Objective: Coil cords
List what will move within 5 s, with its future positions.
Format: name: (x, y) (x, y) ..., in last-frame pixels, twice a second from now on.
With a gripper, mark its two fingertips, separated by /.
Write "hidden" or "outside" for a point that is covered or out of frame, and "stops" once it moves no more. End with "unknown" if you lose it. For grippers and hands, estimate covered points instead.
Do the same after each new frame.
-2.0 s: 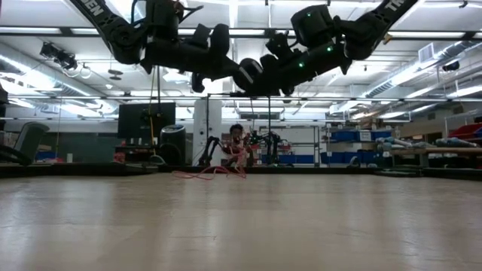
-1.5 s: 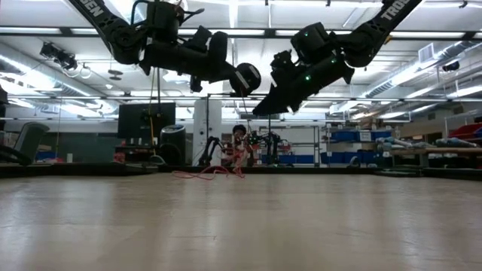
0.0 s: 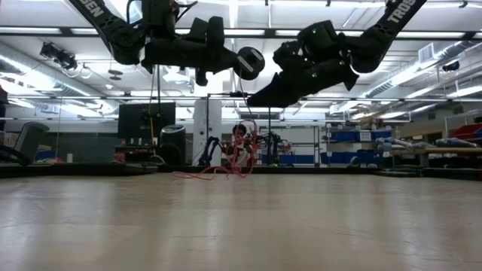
black spool with white stripes: (249, 63) (249, 58) (251, 58) (241, 88) (239, 91) (247, 71) (251, 60) (250, 48) (247, 38) (244, 24) (242, 19)
red cord: (236, 147) (239, 147) (243, 147) (245, 146) (235, 143) (233, 144) (239, 147) (244, 141) (240, 129) (235, 120) (232, 119)
robot's left gripper: (244, 60)/(244, 60) (244, 54)/(244, 54) (245, 49)/(245, 49) (238, 85)/(238, 85) (236, 85)/(236, 85) (240, 68)/(240, 68) (246, 53)/(246, 53) (245, 43)/(245, 43) (243, 37)/(243, 37) (237, 22)/(237, 22) (236, 14)/(236, 14)
robot's right gripper: (249, 102)/(249, 103) (247, 101)/(248, 102) (254, 111)/(254, 111) (270, 102)/(270, 102) (249, 77)/(249, 77) (233, 83)/(233, 84) (251, 121)/(253, 121) (261, 121)/(263, 122) (294, 109)/(294, 110) (281, 94)/(282, 97) (245, 104)/(246, 106)

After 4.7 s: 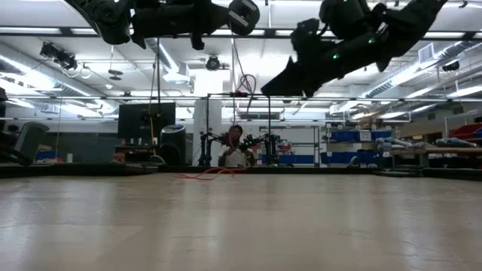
black spool with white stripes: (242, 17) (241, 21) (240, 25) (236, 20) (233, 8) (233, 8) (233, 8) (231, 6) (223, 4) (215, 5) (214, 13)
red cord: (234, 118) (230, 120) (227, 121) (224, 116) (221, 103) (221, 102) (221, 102) (227, 113) (259, 135) (314, 132) (368, 106)
robot's left gripper: (237, 14)/(237, 14) (235, 17)/(235, 17) (234, 22)/(234, 22) (229, 16)/(229, 16) (225, 6)/(225, 6) (226, 5)/(226, 5) (226, 5)/(226, 5) (226, 5)/(226, 5) outside outside (209, 8)/(209, 8)
robot's right gripper: (262, 92)/(264, 93) (244, 104)/(245, 106) (237, 89)/(238, 92) (240, 96)/(241, 98) (237, 119)/(239, 120) (225, 117)/(229, 119) (219, 107)/(222, 109) (223, 113)/(223, 113) (283, 161)/(283, 161) (375, 128)/(375, 128) (452, 117)/(452, 117)

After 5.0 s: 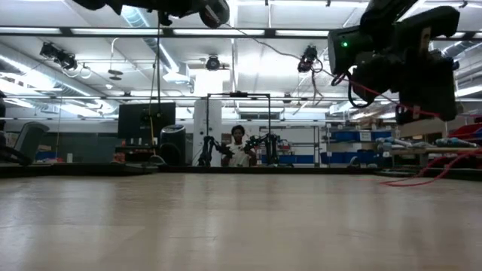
black spool with white stripes: (214, 13) (199, 42) (189, 57) (190, 50) (211, 37) (233, 20) (234, 23) (226, 38) (226, 42) (230, 50) (230, 50)
red cord: (368, 106) (365, 111) (363, 109) (355, 122) (308, 157) (256, 160) stops
robot's left gripper: (209, 8)/(209, 8) (196, 36)/(196, 36) (186, 49)/(186, 49) (185, 43)/(185, 43) (211, 30)/(211, 30) (235, 13)/(235, 13) (227, 19)/(227, 19) (222, 38)/(222, 38) (222, 35)/(222, 35) (226, 47)/(226, 47) (226, 48)/(226, 48)
robot's right gripper: (452, 117)/(452, 117) (463, 112)/(463, 112) (480, 111)/(480, 111) outside (323, 107)/(323, 110) (245, 74)/(246, 77) (259, 101)/(258, 107) (252, 86)/(252, 91) (244, 70)/(244, 77) (236, 58)/(236, 64) (237, 63)/(237, 67)

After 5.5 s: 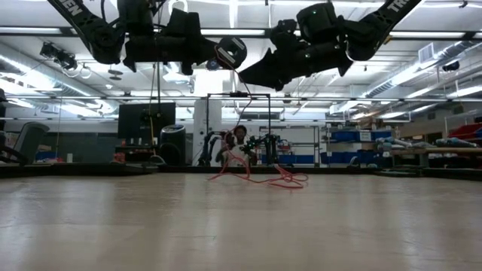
black spool with white stripes: (230, 53) (230, 54) (230, 55) (230, 56) (230, 56) (230, 54) (230, 51) (230, 47) (229, 47) (229, 47) (230, 42)
robot's left gripper: (226, 49)/(226, 49) (226, 49)/(226, 49) (227, 51)/(227, 51) (227, 51)/(227, 51) (226, 54)/(226, 54) (225, 50)/(225, 50) (224, 46)/(224, 46) (224, 44)/(224, 44) (224, 48)/(224, 48) (224, 46)/(224, 46) (224, 36)/(224, 36)
robot's right gripper: (240, 76)/(241, 80) (241, 78)/(241, 81) (242, 82)/(242, 85) (246, 84)/(245, 88) (250, 76)/(246, 81) (246, 89)/(245, 90) (245, 91)/(245, 91) (240, 95)/(241, 95) (238, 109)/(239, 109) (238, 106)/(239, 106) (243, 106)/(243, 106)

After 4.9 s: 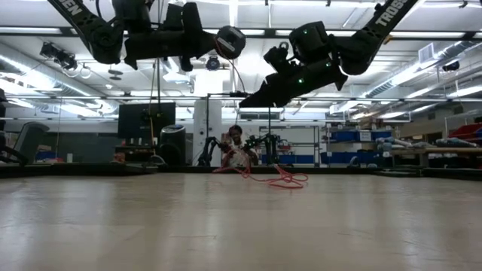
black spool with white stripes: (230, 42) (231, 39) (231, 72) (232, 85) (233, 89) (238, 75) (242, 67) (248, 71) (251, 72) (252, 70) (246, 59)
red cord: (255, 158) (262, 157) (274, 148) (271, 140) (267, 134) (264, 133) (261, 131) (258, 130) (262, 137) (270, 141) (269, 152)
robot's left gripper: (224, 40)/(224, 40) (226, 34)/(226, 34) (228, 67)/(228, 67) (227, 81)/(227, 81) (230, 85)/(230, 85) (232, 74)/(232, 74) (236, 61)/(236, 61) (243, 70)/(243, 70) (244, 68)/(244, 68) (246, 63)/(246, 63) (240, 56)/(240, 56)
robot's right gripper: (241, 105)/(241, 105) (260, 120)/(260, 120) (278, 90)/(278, 90) (257, 55)/(257, 55) (260, 54)/(260, 54) (243, 43)/(243, 43) (233, 49)/(233, 49) (224, 31)/(224, 31) (226, 57)/(226, 57) (238, 79)/(238, 79) (255, 89)/(256, 90)

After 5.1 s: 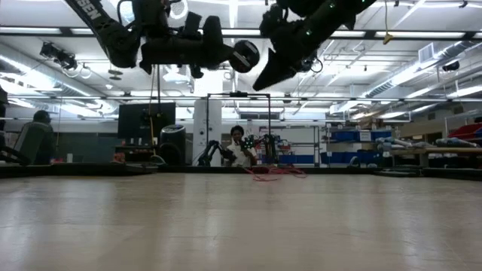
black spool with white stripes: (244, 56) (245, 61) (244, 65) (239, 93) (242, 86) (247, 74) (249, 68) (249, 71) (236, 77) (228, 89) (230, 100)
red cord: (269, 154) (260, 155) (255, 158) (245, 159) (250, 156) (250, 151) (251, 148) (255, 151) (267, 146) (274, 140) (268, 134)
robot's left gripper: (239, 53)/(239, 53) (241, 55)/(241, 55) (244, 50)/(244, 50) (236, 95)/(236, 95) (239, 79)/(239, 79) (244, 68)/(244, 68) (245, 63)/(245, 63) (245, 66)/(245, 66) (234, 70)/(234, 70) (227, 81)/(227, 81) (228, 94)/(228, 94)
robot's right gripper: (256, 90)/(257, 91) (258, 114)/(260, 115) (264, 96)/(263, 102) (264, 117)/(266, 120) (253, 108)/(254, 110) (238, 118)/(242, 118) (239, 114)/(240, 114) (247, 117)/(247, 117) (270, 106)/(270, 106) (278, 88)/(278, 88) (267, 72)/(267, 72)

